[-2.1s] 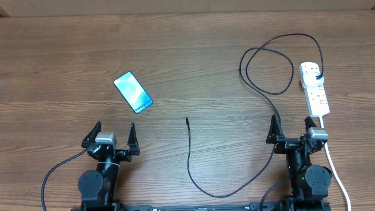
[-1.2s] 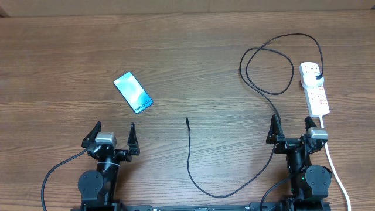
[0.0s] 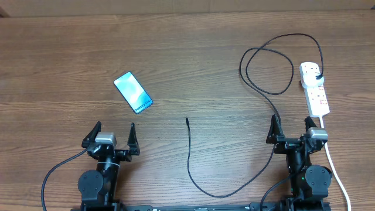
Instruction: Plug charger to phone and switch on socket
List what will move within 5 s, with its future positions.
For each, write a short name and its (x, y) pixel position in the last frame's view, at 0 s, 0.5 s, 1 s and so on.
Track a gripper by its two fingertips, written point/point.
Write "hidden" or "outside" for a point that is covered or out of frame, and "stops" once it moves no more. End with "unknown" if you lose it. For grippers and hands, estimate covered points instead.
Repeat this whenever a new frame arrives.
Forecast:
robot's left gripper: (101, 123)/(133, 124) (101, 123)/(133, 124) (101, 123)/(133, 124) (101, 123)/(133, 124) (101, 123)/(133, 124) (96, 118)/(129, 119) (96, 95)/(128, 95) (101, 90)/(131, 89) (112, 104)/(139, 102) (116, 108)/(141, 99) (117, 94)/(142, 79)

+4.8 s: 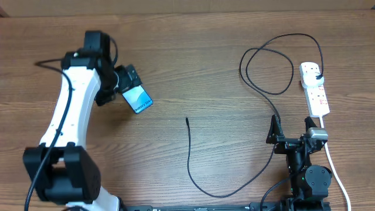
robot's left gripper: (112, 99)/(138, 85) (121, 96)/(145, 82) (120, 95)/(143, 81) (120, 95)/(142, 79) (121, 100)/(143, 84) (122, 102)/(143, 86) (125, 103)/(145, 87) (125, 103)/(145, 87) (124, 106)/(144, 90) (121, 108)/(140, 92) (119, 106)/(137, 89)

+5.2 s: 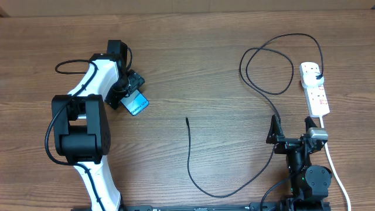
blue-screen smartphone: (128, 96) (128, 96) (128, 96) (128, 96) (128, 96) (128, 96) (128, 96) (128, 96) (129, 93) (134, 80) (146, 75)
robot's left gripper: (118, 106)/(136, 88) (118, 106)/(136, 88) (118, 106)/(136, 88) (118, 105)/(135, 88) (120, 104)/(135, 89) (120, 103)/(135, 89) (121, 103)/(134, 89) (121, 103)/(134, 89) (122, 103)/(135, 90) (125, 85)/(139, 72) (154, 76)/(163, 59)

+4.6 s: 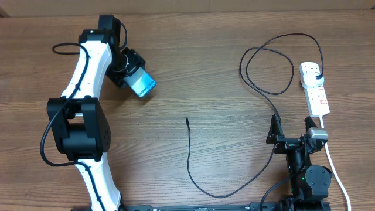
blue-screen smartphone: (135, 78) (149, 74) (162, 71) (173, 68) (174, 67) (175, 67) (175, 67) (175, 67) (175, 67) (174, 68) (164, 83)
robot's left gripper: (130, 82)/(143, 68) (158, 75)/(166, 57) (170, 77)/(174, 56) (173, 76)/(175, 53) (173, 75)/(175, 52) (173, 75)/(175, 52) (173, 75)/(175, 51) (173, 75)/(175, 51) (173, 75)/(175, 51) (173, 76)/(175, 53) (160, 92)/(168, 72)

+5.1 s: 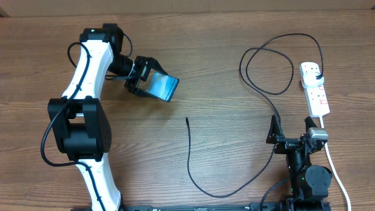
blue-screen smartphone: (162, 86) (162, 91) (162, 95) (162, 97) (162, 97) (163, 97) (165, 96) (186, 98) (200, 102) (204, 105) (205, 106)
robot's left gripper: (157, 96)/(166, 77) (154, 106)/(167, 89) (156, 107)/(169, 91) (157, 106)/(170, 90) (157, 106)/(170, 90) (157, 106)/(169, 90) (159, 105)/(169, 88) (180, 105)/(190, 88) (201, 110)/(211, 92) (202, 112)/(212, 95) (204, 115)/(215, 97)
robot's right gripper: (276, 116)/(307, 118) (276, 116)/(307, 118) (278, 114)/(309, 115) (274, 114)/(298, 114) (268, 95)/(292, 100) (236, 80)/(243, 92) (209, 96)/(219, 110) (198, 101)/(211, 115) (201, 103)/(214, 117) (205, 104)/(215, 113) (209, 105)/(214, 110)

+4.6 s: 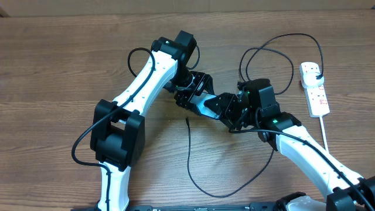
blue-screen smartphone: (204, 105) (205, 106) (207, 107) (208, 108) (210, 109) (211, 105) (202, 94) (193, 82) (196, 81) (199, 81) (200, 80)
robot's left gripper: (202, 113)/(212, 95) (205, 116)/(216, 98) (206, 116)/(216, 99) (206, 116)/(216, 98) (200, 117)/(216, 94) (169, 98)/(185, 73) (162, 84)/(181, 58) (163, 79)/(181, 53) (171, 85)/(188, 57) (179, 90)/(190, 59) (179, 90)/(190, 62)
robot's right gripper: (207, 104)/(214, 112) (210, 106)/(213, 109) (212, 108)/(214, 110) (213, 109)/(213, 109) (214, 110)/(214, 110) (215, 102)/(215, 102) (202, 84)/(202, 84) (200, 84)/(200, 84) (201, 83)/(201, 83) (202, 81)/(202, 81) (202, 80)/(202, 80)

